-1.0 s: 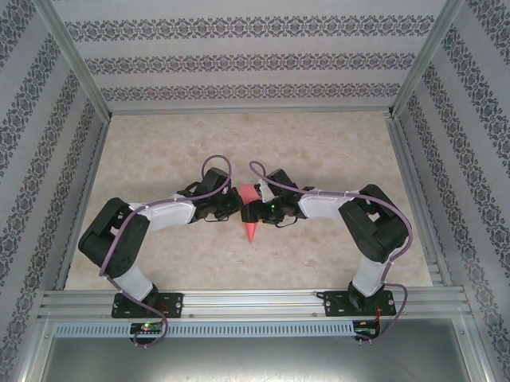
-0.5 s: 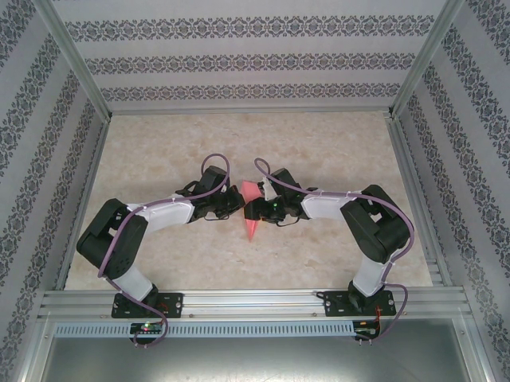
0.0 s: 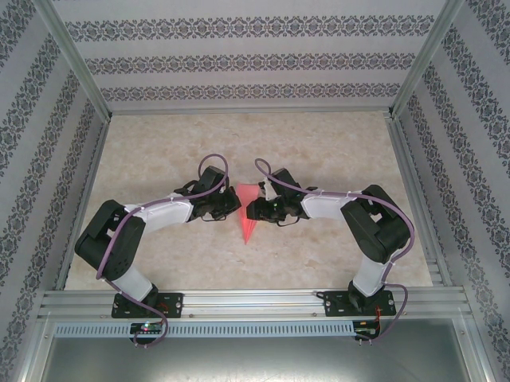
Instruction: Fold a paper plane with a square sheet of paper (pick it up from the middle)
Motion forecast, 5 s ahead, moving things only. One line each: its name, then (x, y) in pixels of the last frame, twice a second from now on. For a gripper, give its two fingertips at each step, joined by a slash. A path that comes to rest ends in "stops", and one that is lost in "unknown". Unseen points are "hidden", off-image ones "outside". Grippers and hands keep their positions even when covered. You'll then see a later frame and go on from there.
red paper plane: (248, 208) (247, 208) (248, 208) (263, 191) (275, 196) (276, 198) (269, 176) (262, 155) stops
robot's left gripper: (238, 206)/(239, 205) (238, 205)/(239, 205) (238, 206)/(239, 205) (211, 202)/(231, 191) (203, 209)/(228, 197) (204, 210)/(228, 199) (202, 209)/(226, 198) (201, 208)/(226, 197) (202, 209)/(227, 198) (197, 187)/(223, 176) (154, 171)/(182, 161)
robot's right gripper: (248, 216)/(256, 217) (245, 216)/(252, 217) (246, 222)/(250, 223) (264, 206)/(265, 206) (281, 207)/(284, 207) (282, 210)/(284, 209) (270, 181)/(271, 181) (266, 169)/(268, 169) (266, 170)/(269, 170) (265, 154)/(273, 154) (308, 143)/(338, 147)

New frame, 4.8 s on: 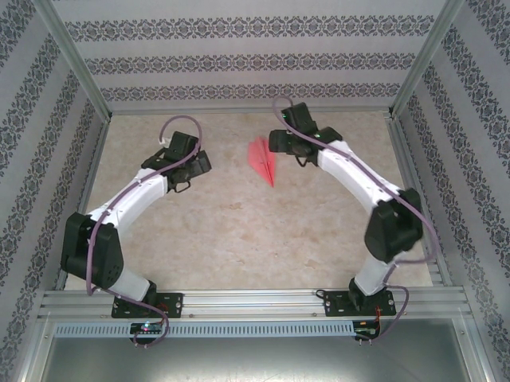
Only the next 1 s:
robot's left gripper: (175, 172)/(202, 163) (127, 186)/(156, 176) (140, 189)/(167, 185)
robot's right gripper: (276, 141)/(298, 143) (346, 169)/(375, 177) (339, 171)/(367, 175)

